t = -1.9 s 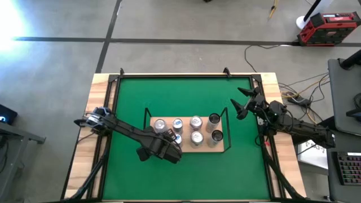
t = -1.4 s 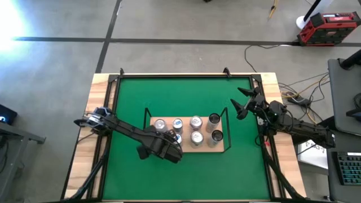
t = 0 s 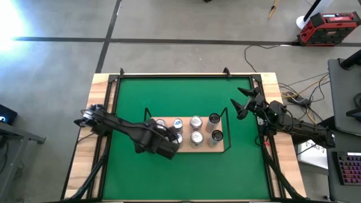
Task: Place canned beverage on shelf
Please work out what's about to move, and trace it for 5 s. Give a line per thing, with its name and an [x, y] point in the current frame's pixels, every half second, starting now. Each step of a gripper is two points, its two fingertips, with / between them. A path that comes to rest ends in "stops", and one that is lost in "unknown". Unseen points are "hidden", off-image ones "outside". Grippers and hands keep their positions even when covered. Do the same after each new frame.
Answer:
robot's left gripper: [153, 141]/[169, 134] [146, 117]/[161, 119] [136, 111]/[145, 116] [139, 104]/[144, 113] [139, 106]/[143, 115] [140, 108]/[142, 118] stops

